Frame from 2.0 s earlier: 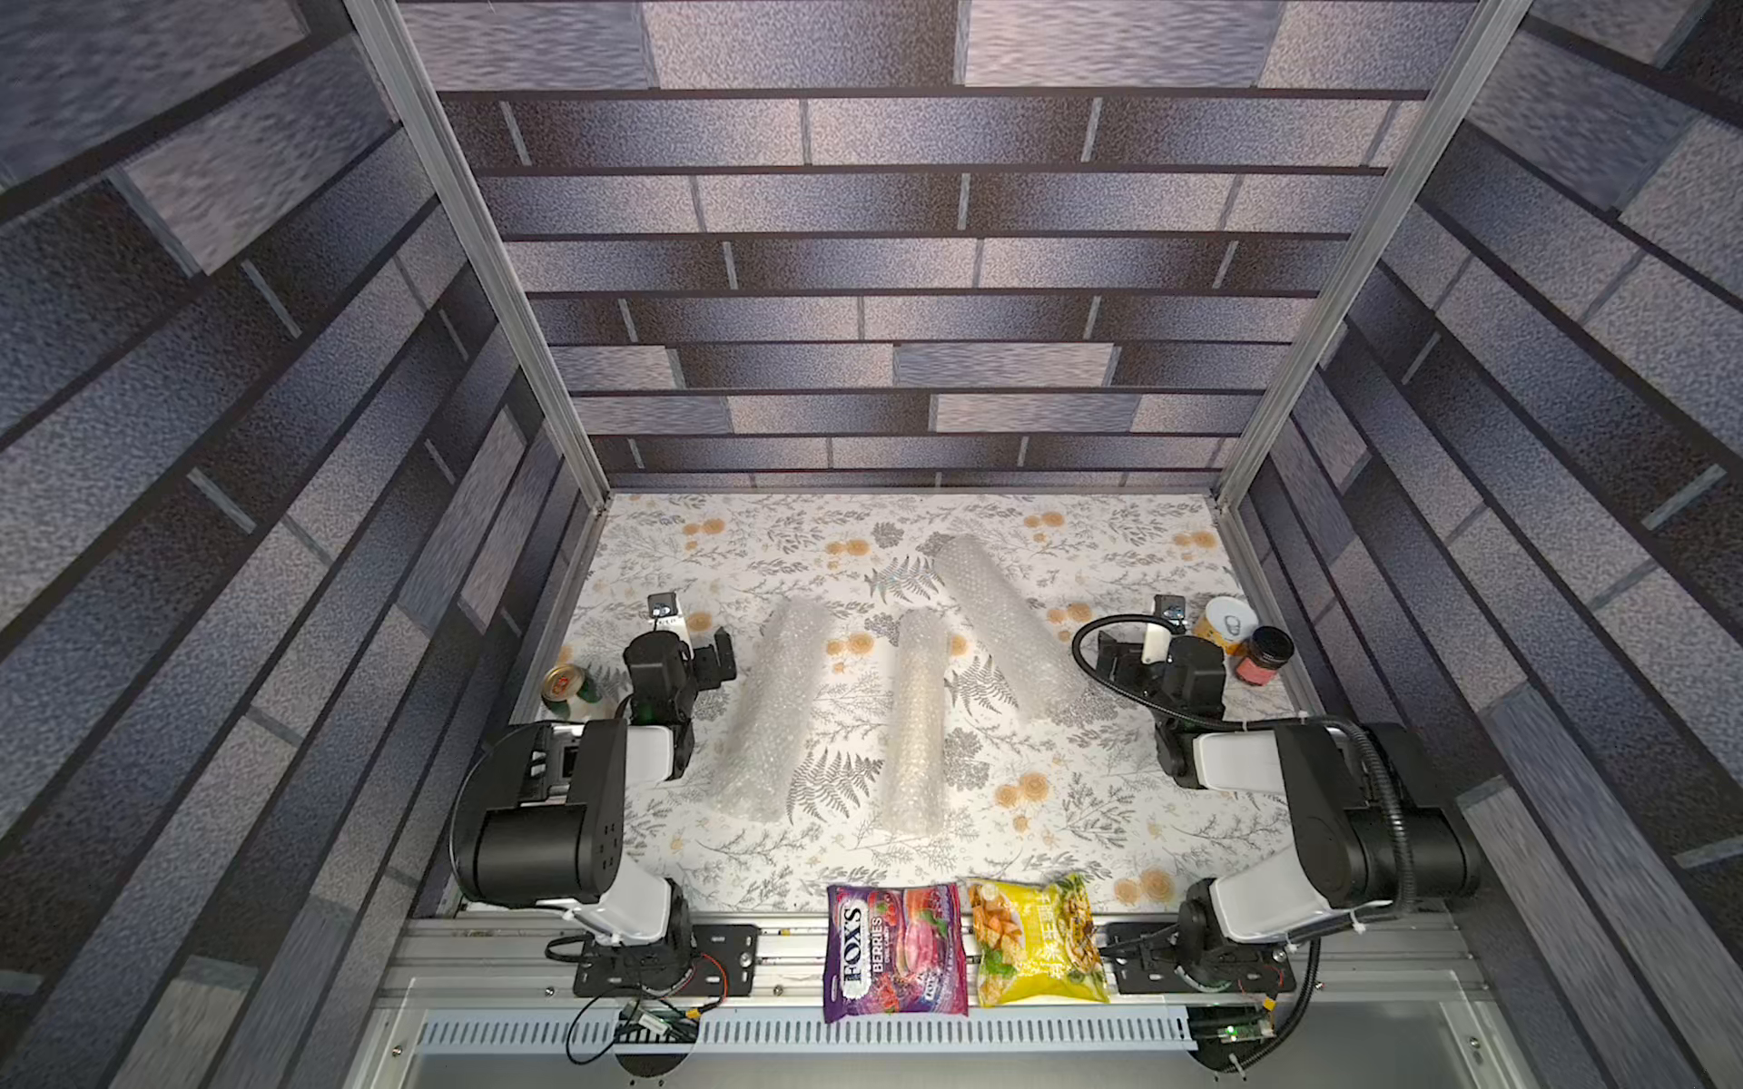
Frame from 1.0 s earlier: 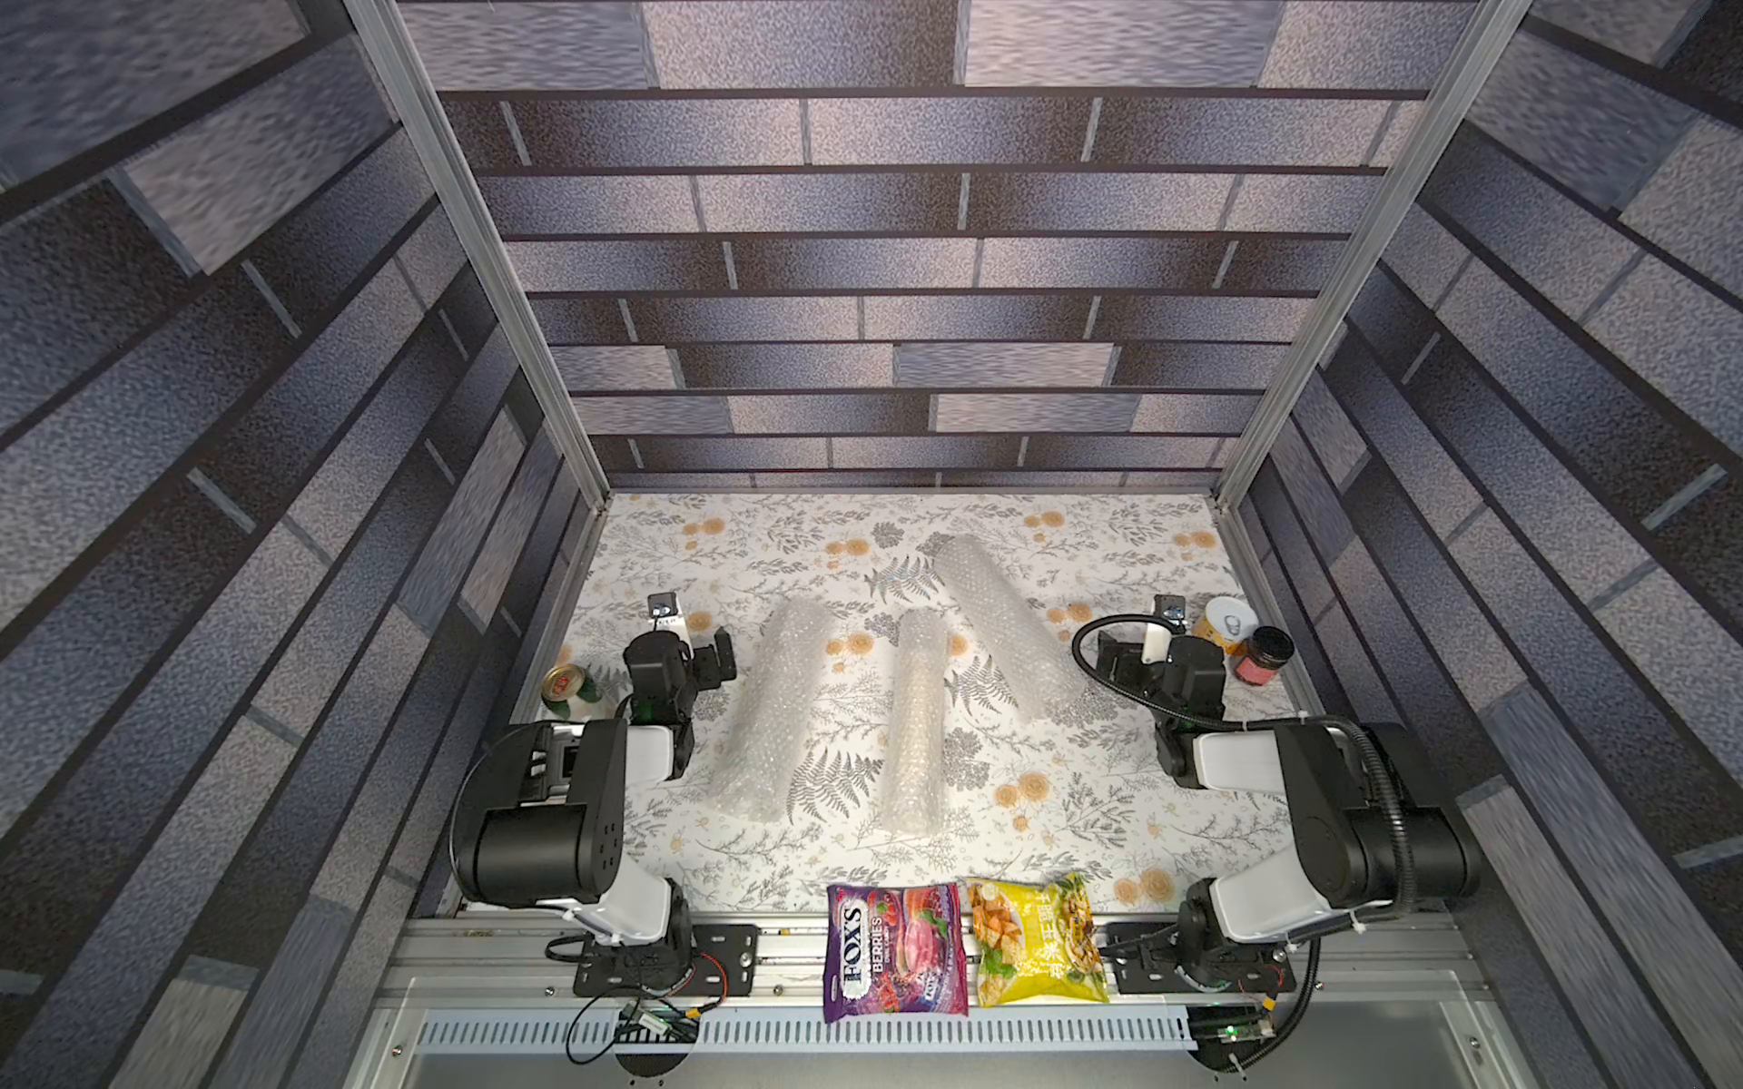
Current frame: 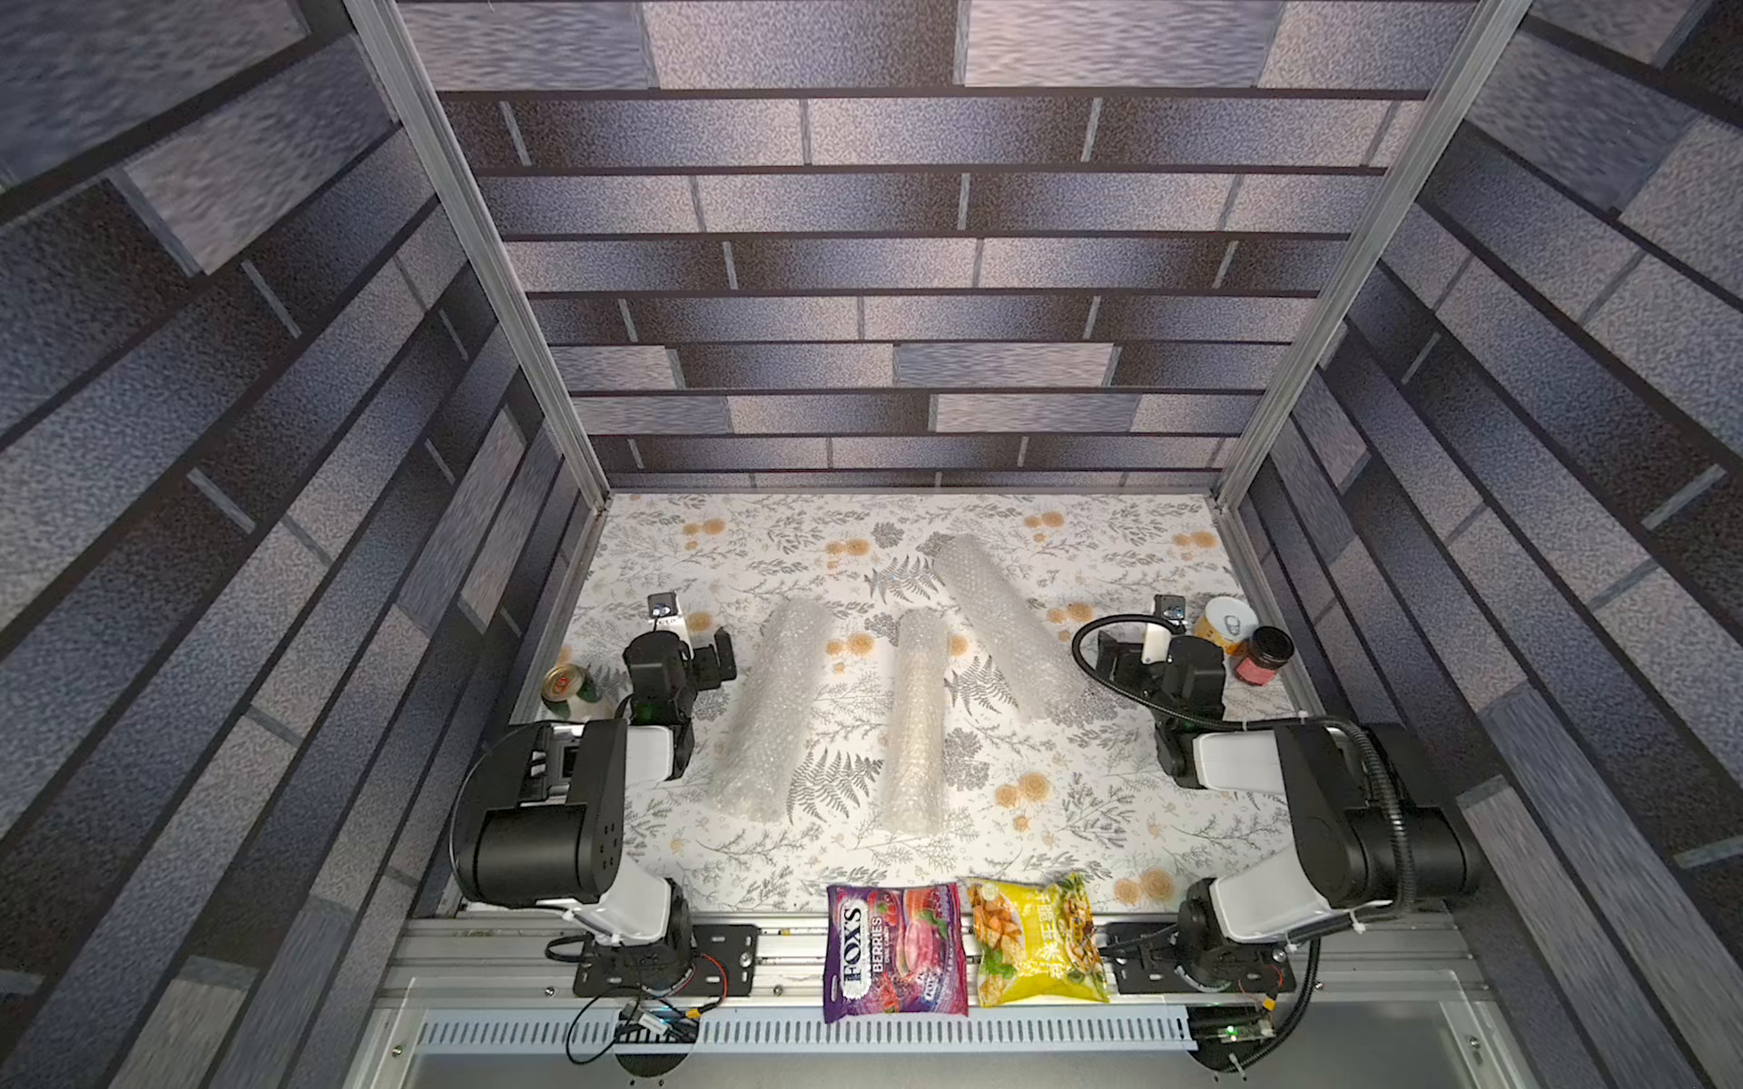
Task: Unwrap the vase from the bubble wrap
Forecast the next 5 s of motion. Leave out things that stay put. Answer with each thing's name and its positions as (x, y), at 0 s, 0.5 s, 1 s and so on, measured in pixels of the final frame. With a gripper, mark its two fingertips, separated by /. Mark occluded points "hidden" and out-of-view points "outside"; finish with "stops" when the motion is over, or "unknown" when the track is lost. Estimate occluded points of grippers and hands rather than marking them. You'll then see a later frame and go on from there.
robot's left gripper: (657, 641)/(721, 632) (657, 641)/(721, 632) (657, 641)/(721, 632) (657, 641)/(721, 632) (657, 641)/(721, 632) (657, 641)/(721, 632) (657, 641)/(721, 632) (657, 641)/(721, 632) (660, 637)/(717, 628) (721, 569)/(784, 566) (831, 635)/(891, 644)
robot's right gripper: (1103, 635)/(1166, 638) (1103, 635)/(1167, 638) (1103, 635)/(1167, 638) (1103, 635)/(1166, 638) (1103, 635)/(1167, 638) (1103, 634)/(1167, 638) (1103, 635)/(1167, 638) (1103, 635)/(1166, 638) (1103, 635)/(1166, 638) (1118, 584)/(1170, 586) (1075, 636)/(1114, 639)

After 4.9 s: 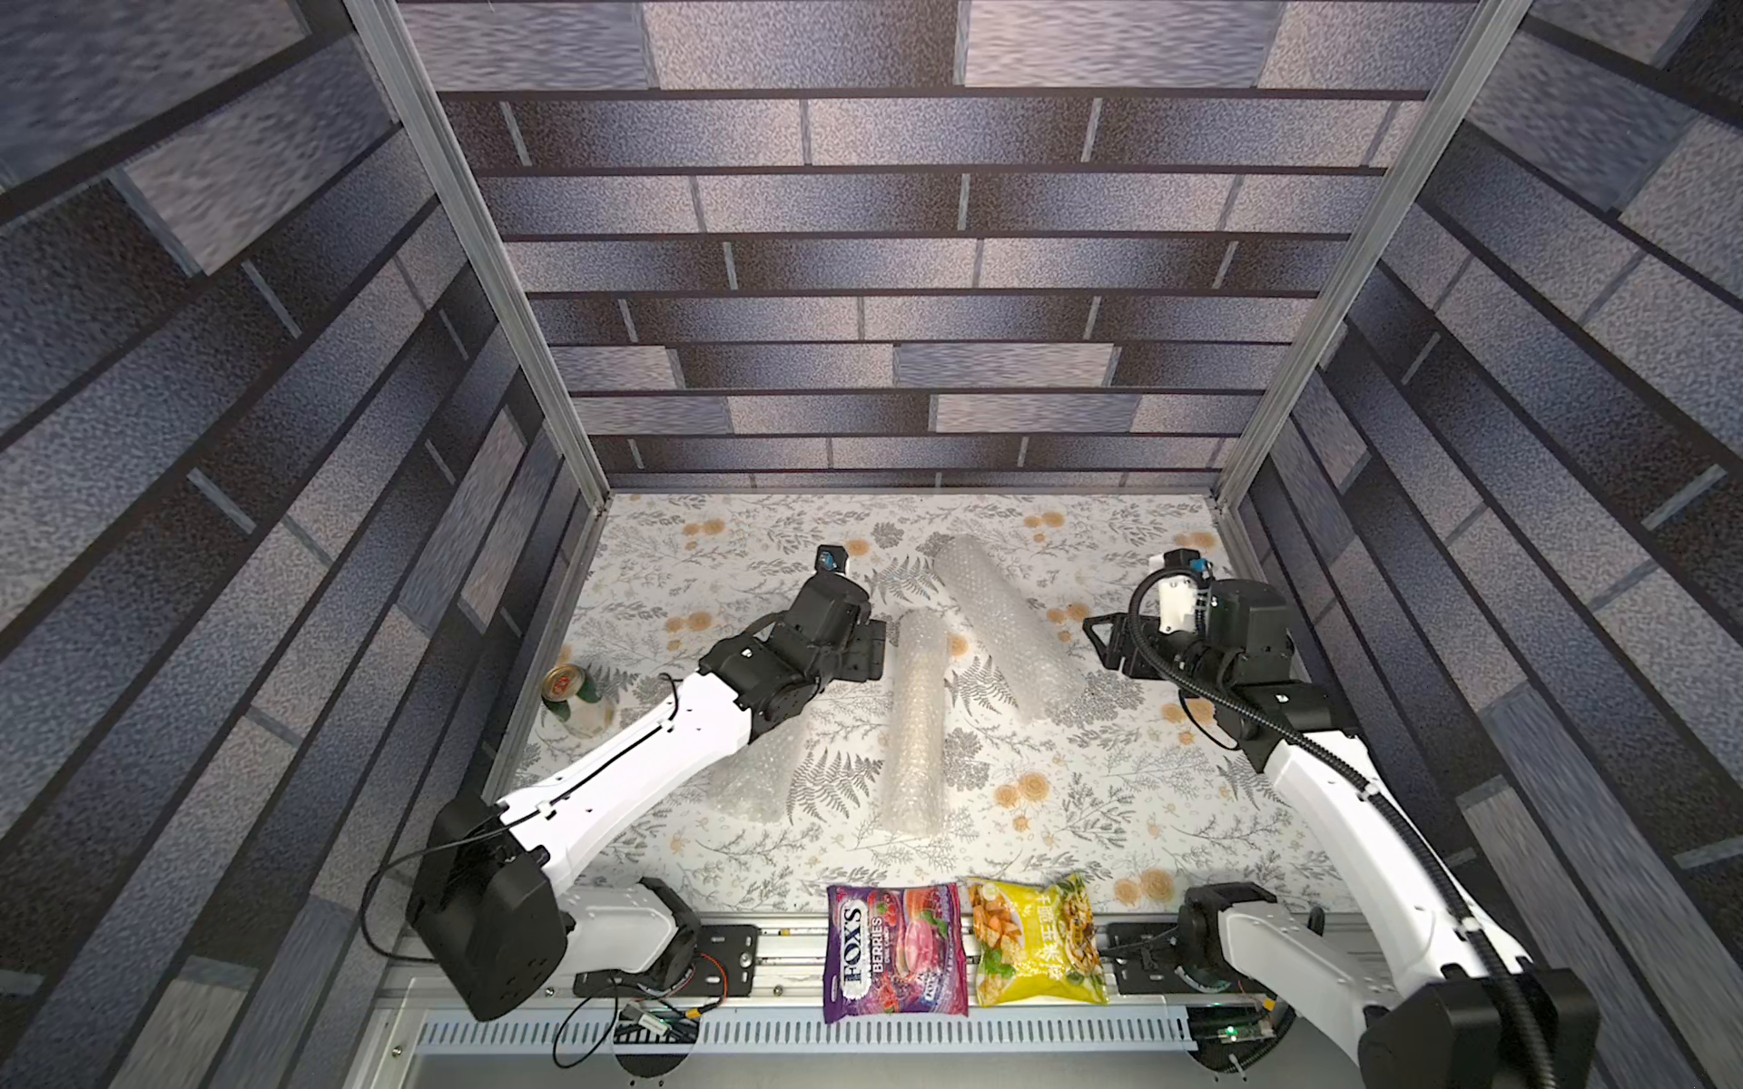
robot's left gripper: (818, 629)/(878, 636) (866, 679)/(926, 691) (882, 695)/(942, 705) (877, 702)/(937, 713) (868, 705)/(927, 712) (850, 704)/(909, 707) stops
robot's right gripper: (1084, 624)/(1126, 628) (1026, 688)/(1062, 689) (998, 723)/(1035, 722) (983, 731)/(1019, 730) (968, 723)/(997, 722) (951, 712)/(977, 712) (931, 708)/(953, 707) (917, 695)/(936, 694) stops

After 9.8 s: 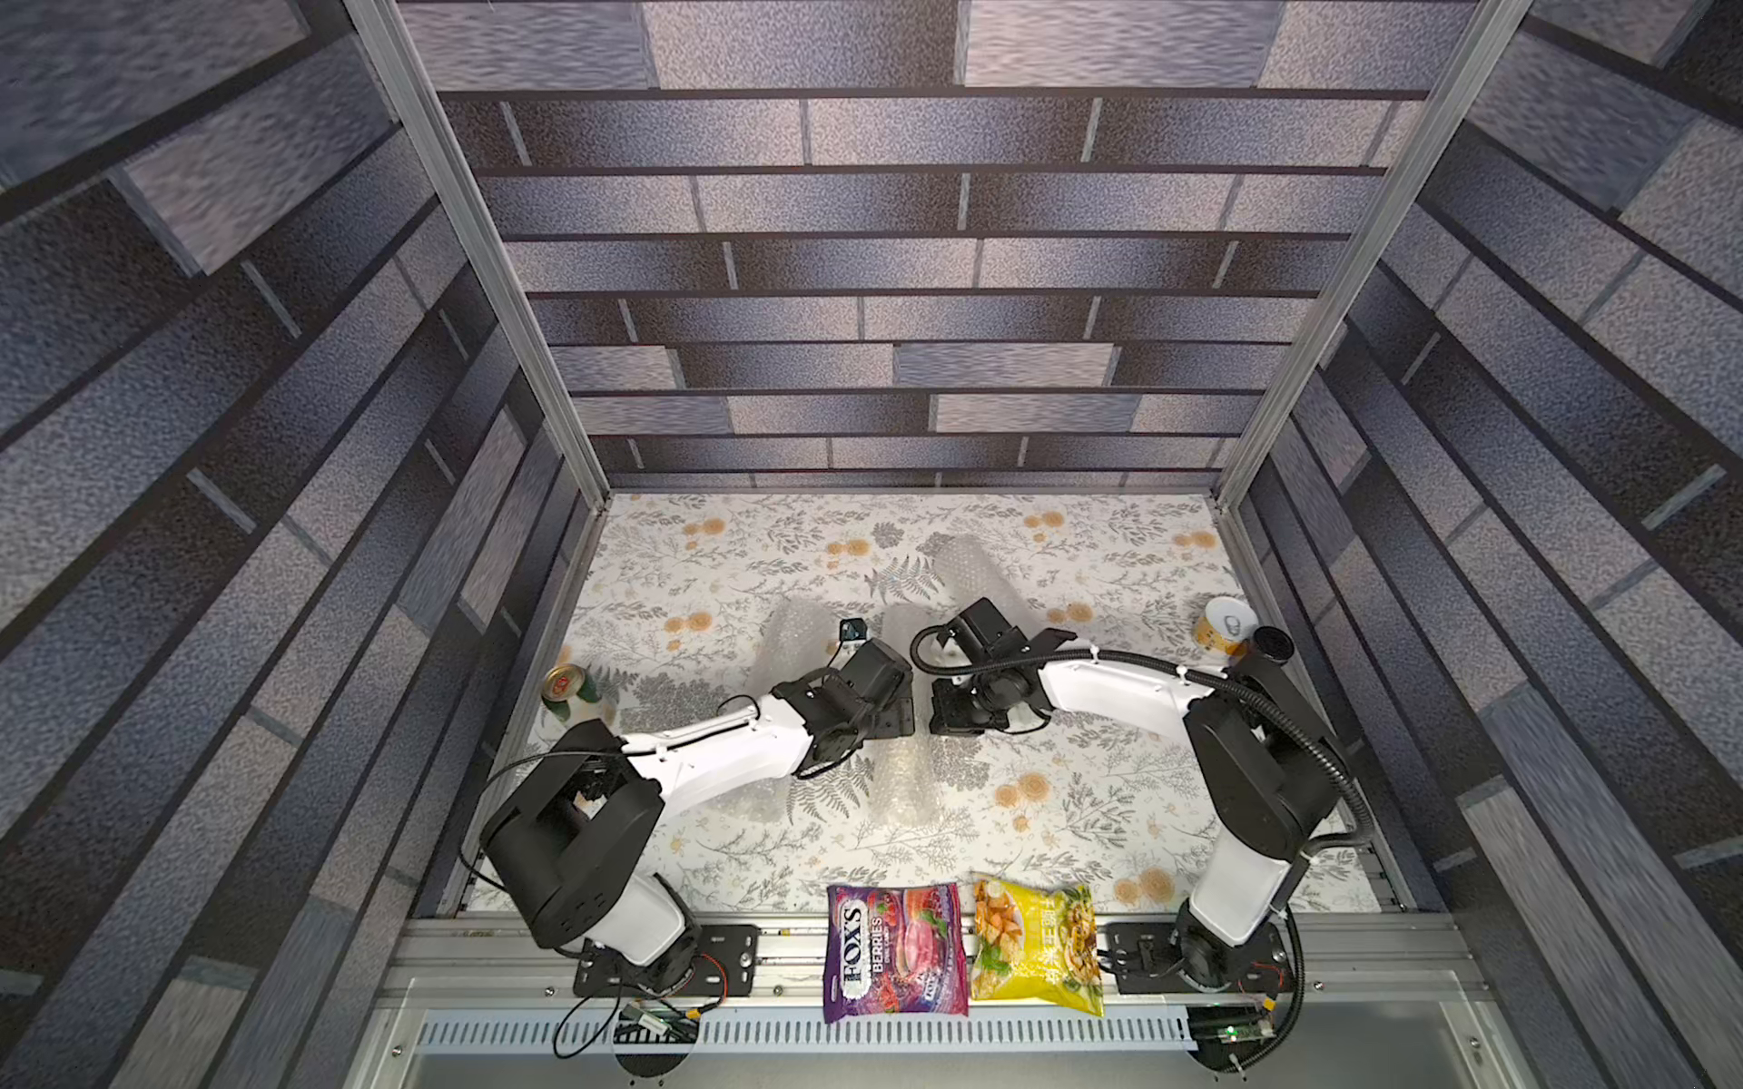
robot's left gripper: (846, 707)/(903, 703) (835, 710)/(891, 702) (835, 711)/(890, 701) (835, 710)/(888, 698) (826, 710)/(880, 697) (807, 735)/(864, 727) (814, 702)/(874, 698) (838, 702)/(896, 706) (841, 703)/(899, 707) stops
robot's right gripper: (933, 729)/(934, 729) (933, 729)/(934, 729) (938, 729)/(939, 729) (940, 727)/(941, 727) (955, 737)/(956, 737) (957, 733)/(958, 733) (960, 730)/(961, 730) (959, 709)/(960, 709) (965, 700)/(966, 700) (981, 693)/(982, 692) (998, 681)/(999, 681)

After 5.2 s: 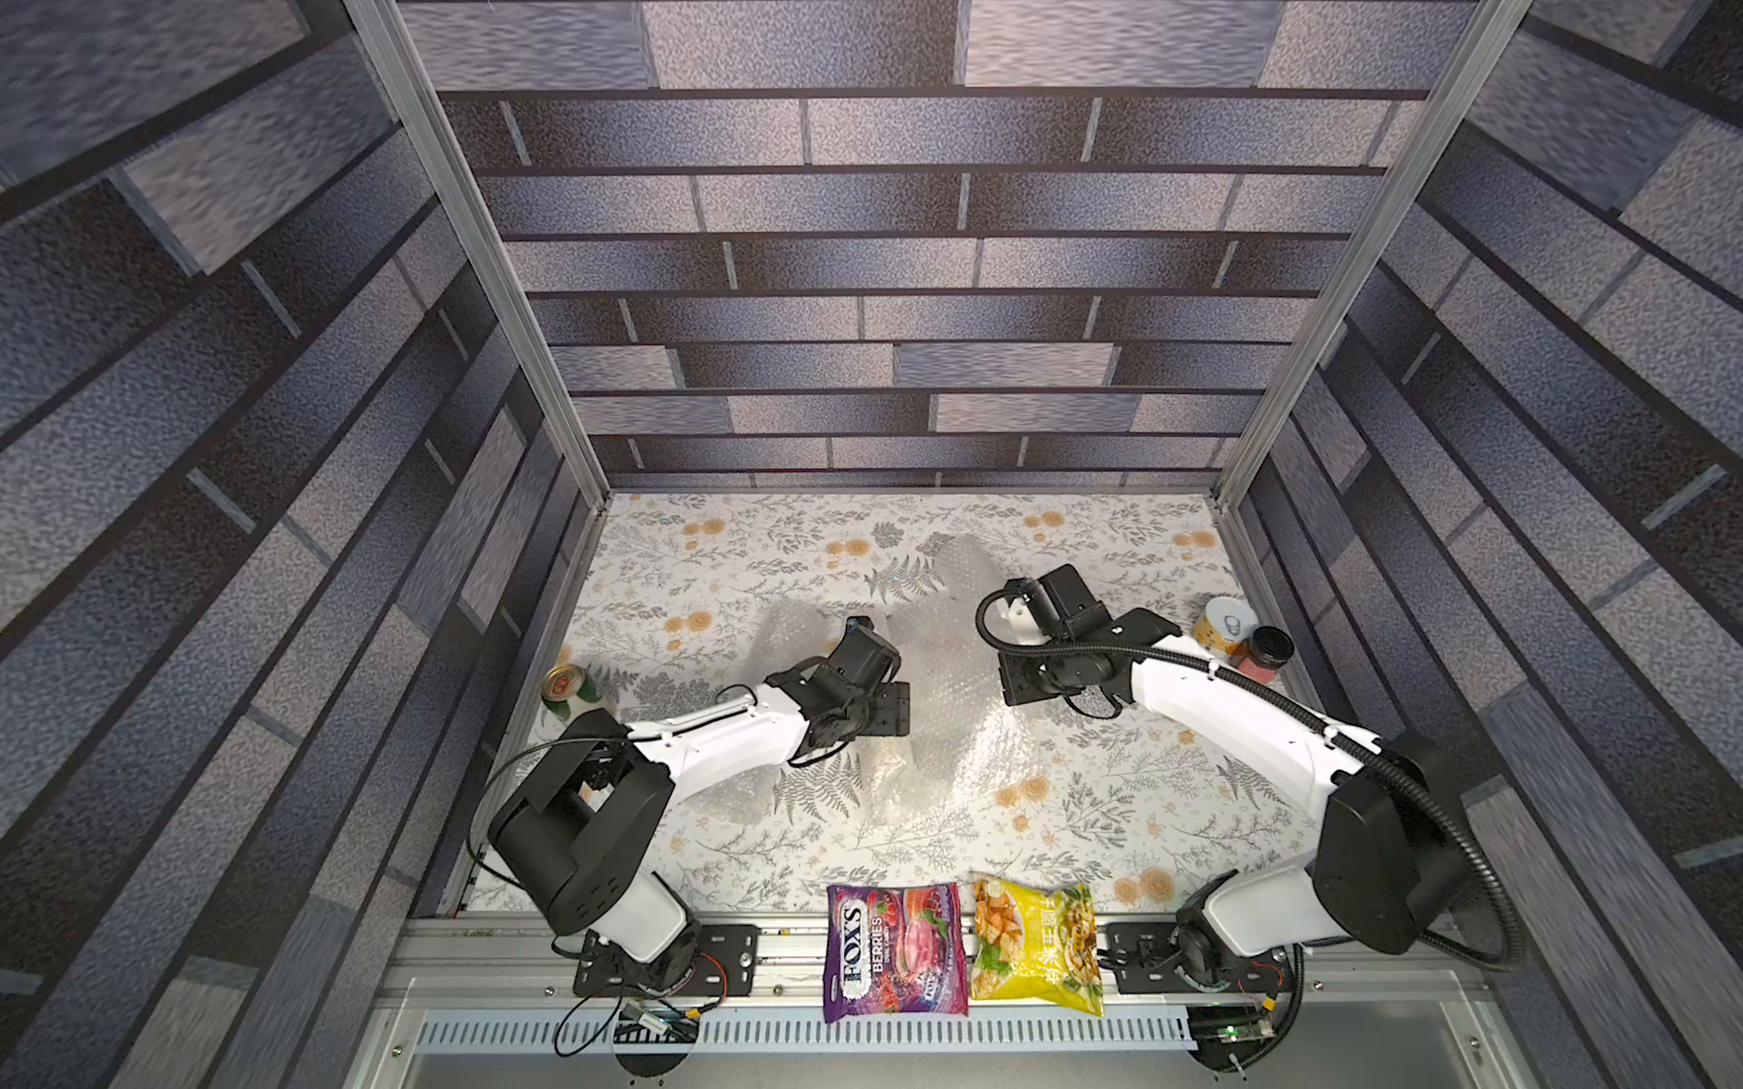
cream ribbed vase: (888, 716) (904, 713) (919, 711) stops
bubble wrap sheet: (931, 711) (953, 708) (974, 708) (993, 708) (997, 708) (990, 708) stops
robot's left gripper: (855, 707)/(908, 708) (873, 698)/(925, 699) (893, 691)/(943, 693) (893, 690)/(943, 693) (865, 677)/(917, 678) (842, 680)/(902, 683) (798, 671)/(868, 672) (754, 672)/(825, 663) (741, 666)/(812, 653) stops
robot's right gripper: (1006, 681)/(1007, 681) (1032, 673)/(1033, 673) (1063, 674)/(1064, 674) (1093, 677)/(1094, 676) (1112, 680)/(1113, 680) (1118, 685)/(1119, 685) (1094, 682)/(1129, 679) (1023, 640)/(1064, 634) (923, 649)/(961, 643) (903, 656)/(941, 651) (901, 660)/(939, 654)

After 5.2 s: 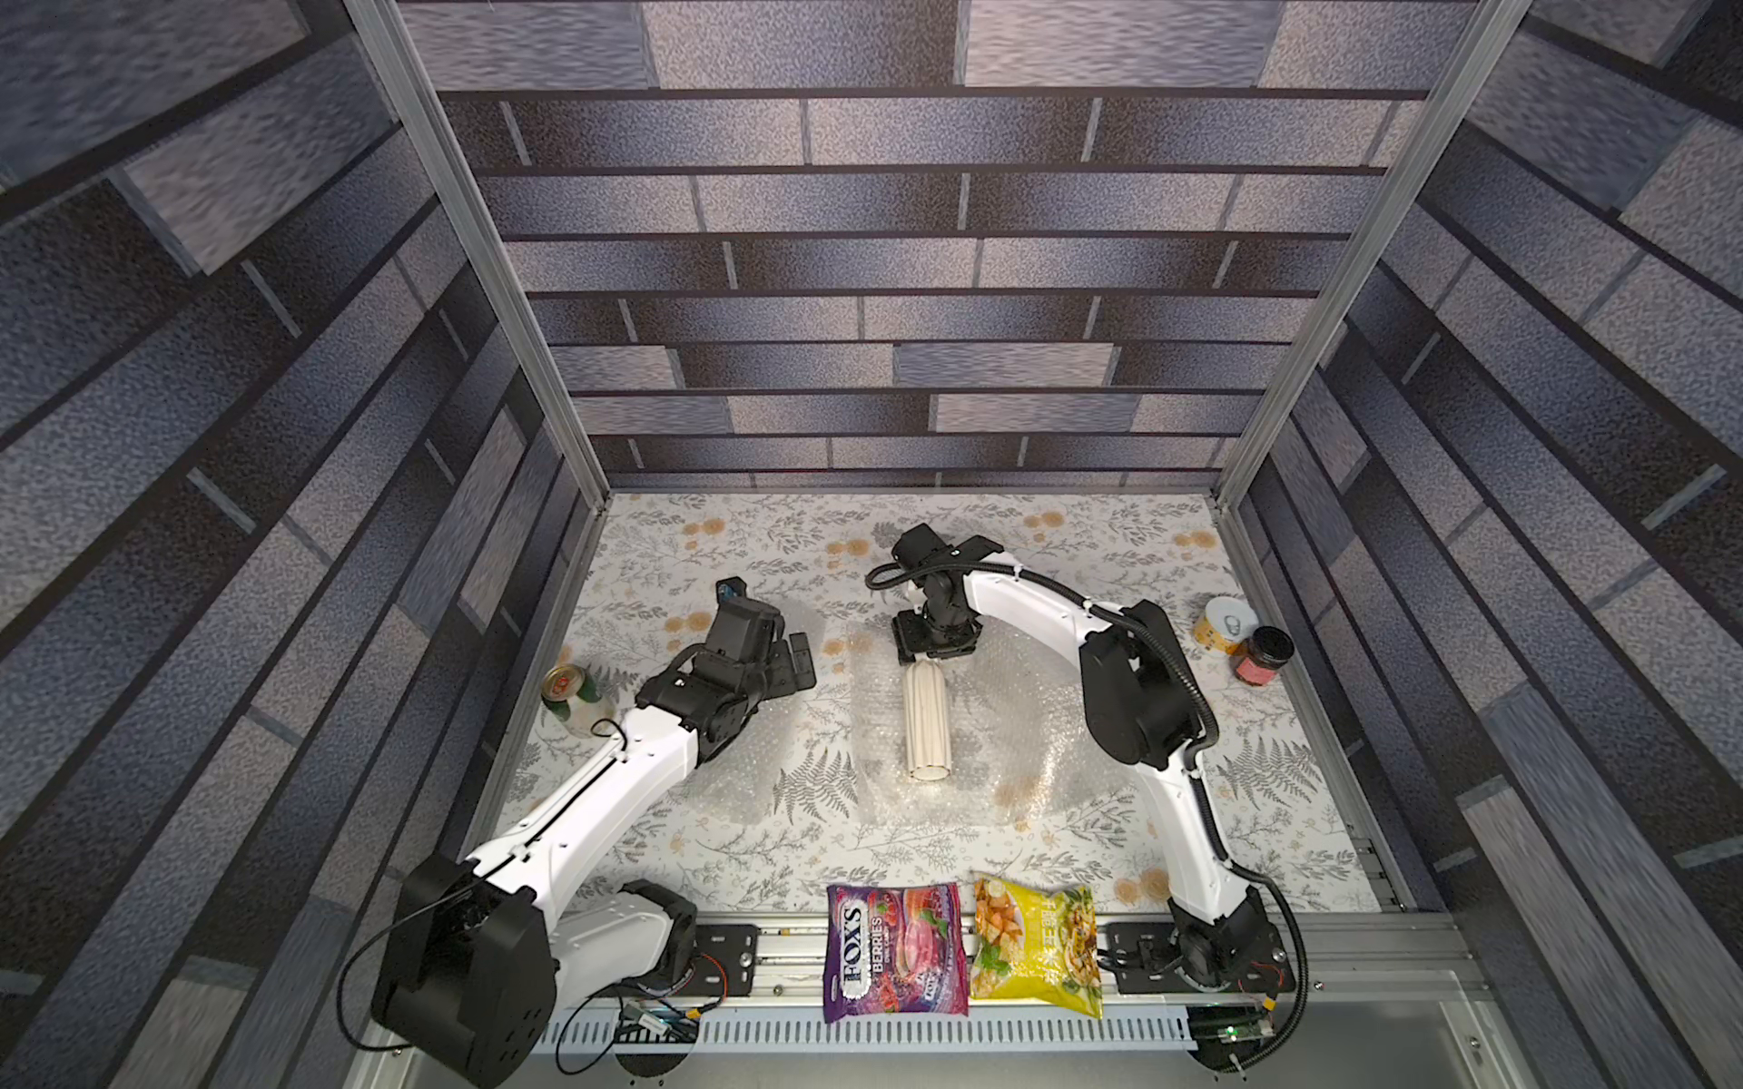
robot's right gripper: (902, 662)/(940, 656) (906, 660)/(935, 656) (915, 647)/(945, 642) (926, 633)/(957, 628) (920, 636)/(951, 626) (919, 620)/(935, 613) (900, 623)/(934, 610) (930, 643)/(966, 642) (927, 664)/(965, 666) stops

